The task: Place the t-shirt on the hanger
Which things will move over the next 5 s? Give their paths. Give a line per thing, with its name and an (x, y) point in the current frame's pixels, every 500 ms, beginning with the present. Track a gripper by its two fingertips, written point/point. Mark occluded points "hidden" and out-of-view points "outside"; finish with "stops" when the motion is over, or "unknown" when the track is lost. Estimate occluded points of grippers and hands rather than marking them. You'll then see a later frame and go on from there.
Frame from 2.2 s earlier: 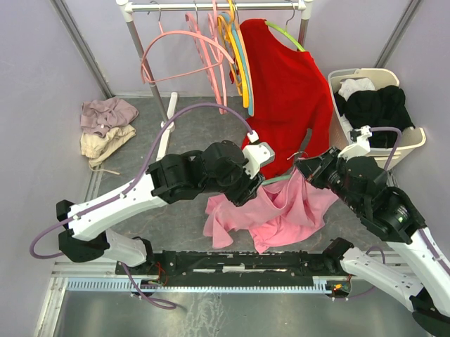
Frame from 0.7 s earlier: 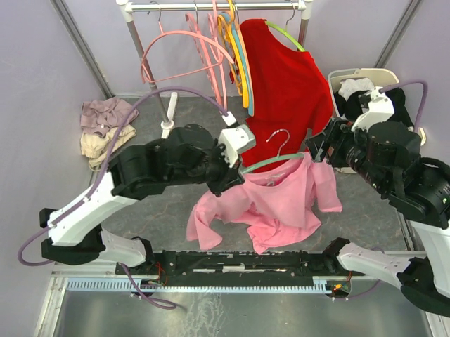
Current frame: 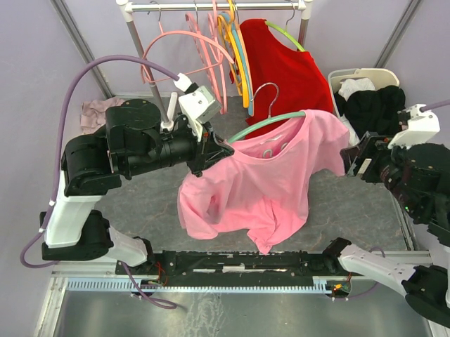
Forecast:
pink t-shirt: (260, 176) (257, 182) (250, 198) (246, 209) (246, 214) (253, 201) (283, 177) (298, 178) (307, 182) (309, 183) (300, 175)
mint green hanger: (270, 127) (262, 135) (253, 156) (249, 168) (252, 166) (265, 148) (297, 118) (314, 119) (326, 125) (329, 125) (319, 106)
robot's left gripper: (232, 148)/(233, 149) (225, 158)/(225, 159) (210, 179)/(211, 180) (207, 185)/(207, 186) (210, 173)/(210, 174) (203, 142)/(212, 151) (166, 120)/(182, 129) (174, 126)/(190, 136) (170, 127)/(186, 137) (170, 127)/(186, 137) (146, 125)/(161, 133)
robot's right gripper: (343, 149)/(367, 150) (331, 129)/(358, 118) (306, 163)/(325, 135) (275, 175)/(280, 157) (283, 180)/(284, 178) (299, 164)/(300, 163) (330, 141)/(332, 140) (350, 145)/(352, 143) (358, 156)/(361, 155) (361, 156)/(363, 155) (352, 139)/(354, 138)

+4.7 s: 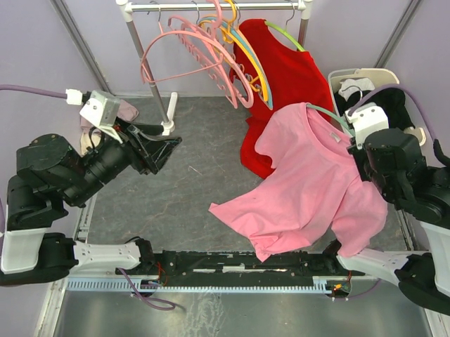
pink t-shirt: (309, 183) (292, 167) (277, 133) (265, 115) (261, 109) (258, 108) (255, 107) (253, 103) (254, 106) (255, 109) (255, 111)
mint green hanger: (330, 124) (308, 90) (284, 53) (268, 33) (263, 26) (260, 25) (257, 25) (264, 21) (261, 28) (258, 34) (257, 37)
red shirt: (285, 97) (284, 95) (285, 92) (294, 88) (293, 87) (292, 88) (291, 88) (291, 87) (291, 88) stops
bunch of pink, yellow and blue hangers: (229, 56) (227, 58) (223, 58) (217, 57) (216, 56) (220, 54) (223, 52) (225, 50) (225, 50) (225, 52) (223, 56)
robot's left gripper: (166, 127)/(182, 136) (134, 123)/(149, 131) (132, 123)/(147, 131) (127, 125)/(141, 132) (147, 133)/(162, 141) (153, 134)/(168, 143) (150, 137)/(165, 145) (148, 138)/(163, 146) (149, 138)/(164, 146) (159, 142)/(174, 150) (196, 162)/(209, 168)
robot's right gripper: (363, 153)/(365, 152) (340, 121)/(342, 120) (319, 83)/(321, 82) (299, 59)/(301, 58) (294, 49)/(296, 48) (286, 50)/(287, 49) (283, 51)/(285, 50) (283, 46)/(285, 45) (277, 53)/(279, 52) (276, 58)/(297, 50) (310, 86)/(343, 80)

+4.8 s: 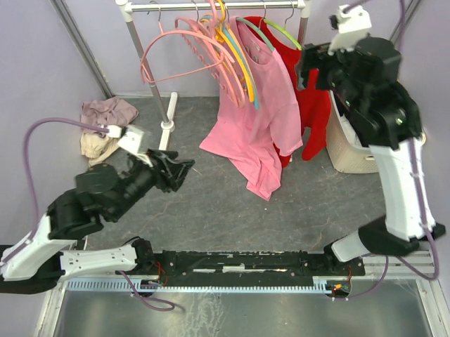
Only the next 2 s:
robot's left gripper: (181, 153)/(196, 159) (211, 178)/(224, 182) (217, 181)/(231, 184) (212, 180)/(232, 185) (200, 172)/(216, 173)
robot's right gripper: (300, 65)/(332, 58) (312, 129)/(342, 126) (304, 167)/(330, 166) (307, 182)/(332, 182) (304, 183)/(329, 183)

